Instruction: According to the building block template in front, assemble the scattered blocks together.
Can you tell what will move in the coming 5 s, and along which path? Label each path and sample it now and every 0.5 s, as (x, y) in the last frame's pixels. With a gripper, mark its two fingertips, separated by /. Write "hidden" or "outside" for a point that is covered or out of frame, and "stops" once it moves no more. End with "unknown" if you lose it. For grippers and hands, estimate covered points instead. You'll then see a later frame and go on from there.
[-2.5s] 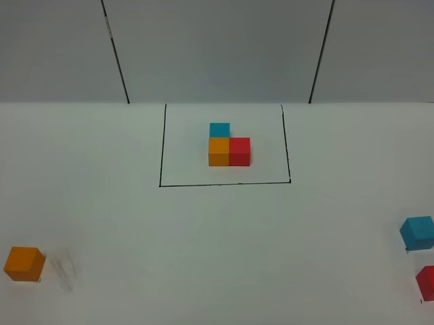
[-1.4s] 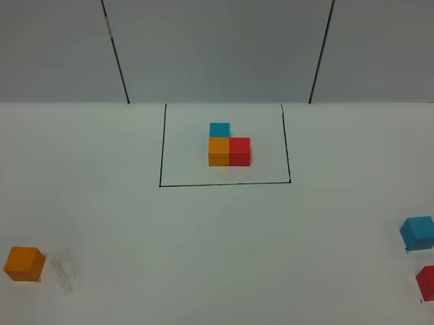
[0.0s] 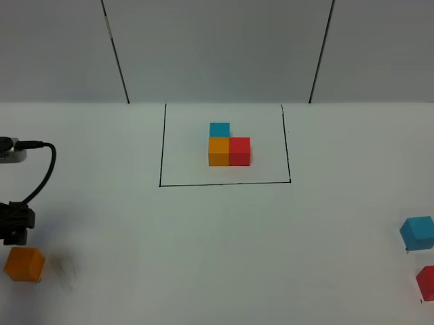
orange block: (24, 264) (24, 264) (25, 264) (30, 253) (86, 227) (184, 217) (190, 232) (197, 246) (201, 255) stops
left gripper: (18, 243)/(0, 240) (38, 259)/(0, 256) (46, 267)/(4, 264) (46, 254)/(15, 249) (99, 233)/(77, 219) (190, 232)/(186, 208) (196, 247)/(193, 223) (201, 261)/(200, 237) (197, 260)/(199, 233) (163, 214)/(177, 187) (130, 168)/(155, 141)

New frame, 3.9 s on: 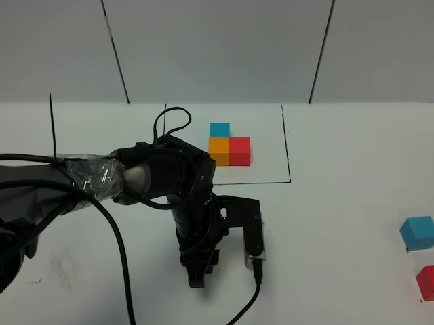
left gripper: (205, 272)/(205, 244) (171, 225)/(183, 198) (138, 179)/(160, 152) (58, 130)/(83, 91) outside outside outside outside outside outside outside

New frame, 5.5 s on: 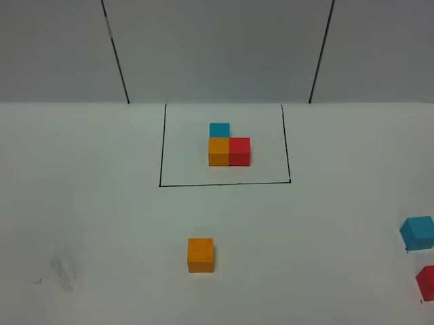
red block: (432, 283) (432, 283) (432, 283) (432, 283) (432, 283) (433, 281) (406, 259) (322, 219) (275, 231) (245, 240) (235, 245)
right gripper: outside outside (433, 267)/(433, 263) (429, 271)/(433, 267) (421, 285)/(433, 280) (423, 288)/(433, 282) (397, 269)/(415, 257) (319, 234)/(326, 212) (276, 247)/(276, 223) (249, 255)/(245, 231) (237, 259)/(235, 236)

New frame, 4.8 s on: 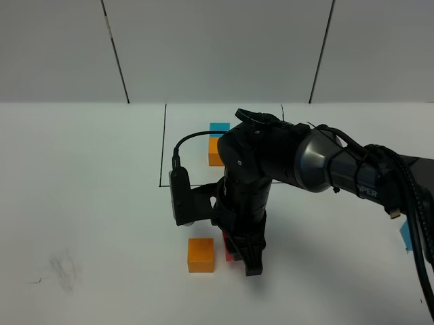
red block: (237, 244) (231, 246) (227, 248) (225, 254) (222, 256) (220, 254) (224, 257) stops
right gripper: (239, 259)/(237, 235) (233, 261)/(232, 237) (229, 262)/(228, 238) (226, 268)/(225, 244) (223, 271)/(223, 247) (221, 270)/(221, 245) (224, 273)/(226, 249) (230, 252)/(244, 243) (287, 225)/(321, 218) (384, 212)/(421, 199) (413, 219)/(433, 215)

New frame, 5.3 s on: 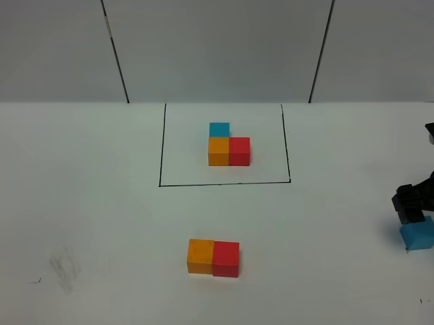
blue block: (418, 233) (403, 215) (387, 198) (372, 180) (271, 165) (223, 174) (213, 188) (206, 202) (210, 216) (197, 212) (200, 218)
right gripper: (412, 223)/(433, 218) (394, 211)/(419, 206) (376, 199)/(405, 194) (359, 187)/(390, 182) (256, 171)/(288, 166) (207, 178)/(237, 179) (197, 193)/(227, 193) (191, 208)/(221, 207) (194, 222)/(225, 220) (182, 218)/(212, 218) (185, 223)/(215, 224)

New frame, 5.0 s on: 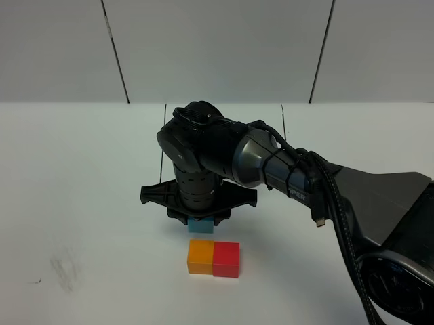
blue block: (201, 219) (203, 224) (202, 232) (201, 238) stops
right gripper: (186, 223)/(216, 224) (189, 229)/(218, 229) (187, 238)/(217, 239) (186, 247)/(216, 247) (186, 249)/(216, 247) (187, 249)/(216, 247) (182, 250)/(221, 246) (175, 223)/(233, 214) (251, 138)/(306, 129) (406, 39)/(433, 30) outside

